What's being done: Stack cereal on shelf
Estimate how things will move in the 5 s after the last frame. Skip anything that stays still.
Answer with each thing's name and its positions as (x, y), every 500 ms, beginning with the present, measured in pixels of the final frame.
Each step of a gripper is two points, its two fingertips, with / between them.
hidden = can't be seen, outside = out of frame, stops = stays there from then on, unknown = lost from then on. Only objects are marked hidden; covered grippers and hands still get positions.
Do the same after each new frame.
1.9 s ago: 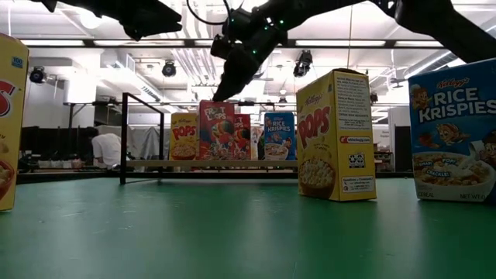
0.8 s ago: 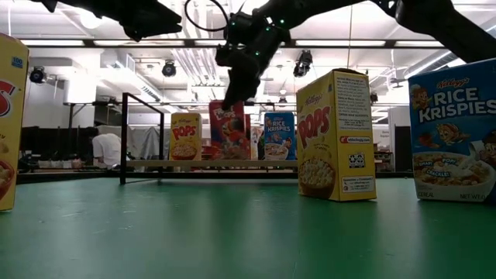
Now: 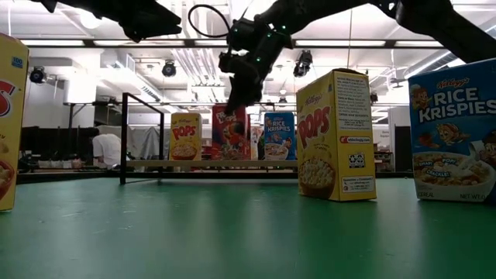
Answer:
robot's left gripper: (179, 29)/(178, 21) (179, 28)/(178, 20) (179, 28)/(178, 20) (178, 28)/(178, 20) (178, 28)/(178, 20) (178, 28)/(178, 20) (183, 38)/(183, 28) (193, 59)/(194, 50) (197, 75)/(199, 69) (199, 72)/(201, 66) (199, 86)/(203, 83)
robot's right gripper: (227, 114)/(230, 116) (226, 109)/(230, 113) (209, 91)/(212, 93) (210, 104)/(210, 104) (213, 105)/(213, 105) (221, 77)/(221, 77) (268, 60)/(268, 61) (266, 76)/(266, 77) (232, 97)/(233, 97) (241, 114)/(241, 114) (244, 111)/(245, 111)

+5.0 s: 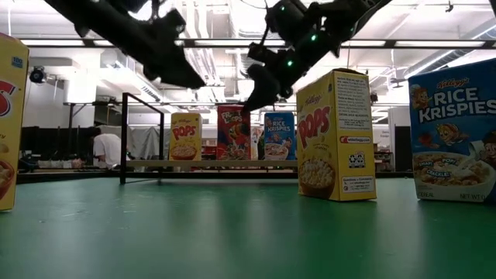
robot's left gripper: (199, 86)/(203, 83) (207, 114)/(207, 114) (214, 119)/(214, 119) (217, 120)/(217, 120) (215, 117)/(215, 117) (207, 78)/(207, 78) (205, 50)/(205, 50) (207, 50)/(207, 50) (207, 50)/(207, 50) (207, 50)/(207, 50) (210, 43)/(210, 43)
robot's right gripper: (244, 111)/(245, 111) (252, 98)/(252, 99) (253, 102)/(254, 102) (257, 108)/(258, 108) (258, 111)/(259, 111) (244, 78)/(245, 78) (308, 62)/(309, 64) (333, 76)/(341, 83) (329, 93)/(344, 105) (328, 107)/(340, 114) (325, 116)/(336, 122)

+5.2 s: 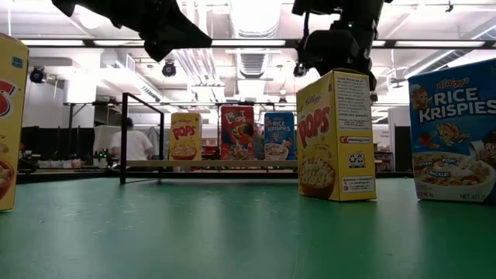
blue Rice Krispies cereal box: hidden hidden hidden hidden (284, 97) (285, 117) (289, 131) stops
robot's right gripper: (325, 117)/(335, 122) (323, 116)/(329, 121) (324, 116)/(328, 119) (305, 54)/(310, 62) (285, 61)/(284, 63) (280, 101)/(278, 102) (282, 114)/(280, 114) stops

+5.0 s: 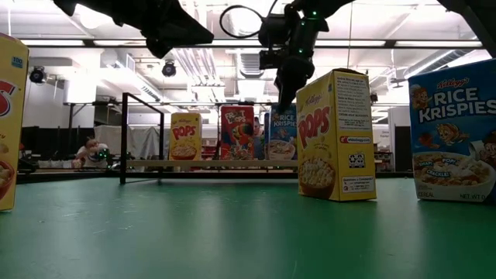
robot's left gripper: (211, 39)/(211, 39) (212, 38)/(212, 38) (214, 32)/(214, 32) (217, 41)/(217, 41) (207, 13)/(207, 13) (199, 15)/(199, 15) (128, 10)/(128, 10) (25, 21)/outside outside/(13, 31) outside/(3, 57) outside
robot's right gripper: (280, 111)/(279, 113) (277, 109)/(275, 112) (273, 94)/(272, 98) (265, 54)/(264, 61) (304, 17)/(297, 27) (314, 27)/(309, 33) outside outside stops

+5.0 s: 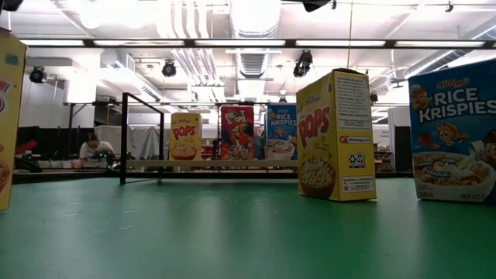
yellow Corn Pops cereal box: (6, 119) (95, 77) (160, 83) (179, 103) (182, 114) (181, 124) (181, 130) (181, 133) (181, 133) (181, 133) (186, 133)
robot's left gripper: outside (126, 2)/outside (178, 58)/(167, 56) (186, 83)/(180, 82) (186, 92)/(182, 90) (187, 105)/(182, 104) (187, 107)/(182, 106) (185, 110)/(181, 110) (186, 112)/(181, 112) (186, 112)/(180, 112) (186, 100)/(182, 99)
robot's right gripper: outside outside/(283, 2) stops

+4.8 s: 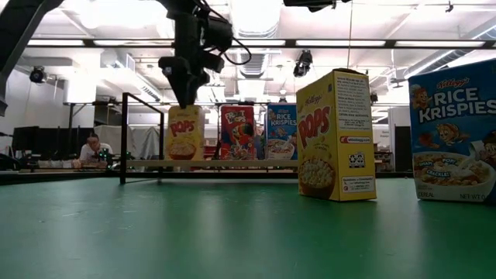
robot's left gripper: (187, 106)/(181, 105) (191, 81)/(186, 79) (198, 37)/(196, 35) (186, 19)/(185, 17) (156, 5)/(155, 3) (150, 7)/(149, 5) stops
robot's right gripper: (287, 1)/(284, 3) outside/(285, 1) (277, 23)/(277, 26) (246, 63)/(246, 63) (213, 87)/(213, 87) (205, 103)/(205, 103) (204, 106)/(204, 106) (197, 107)/(197, 107) (195, 106)/(195, 106) (192, 101)/(192, 101) (178, 100)/(178, 100)

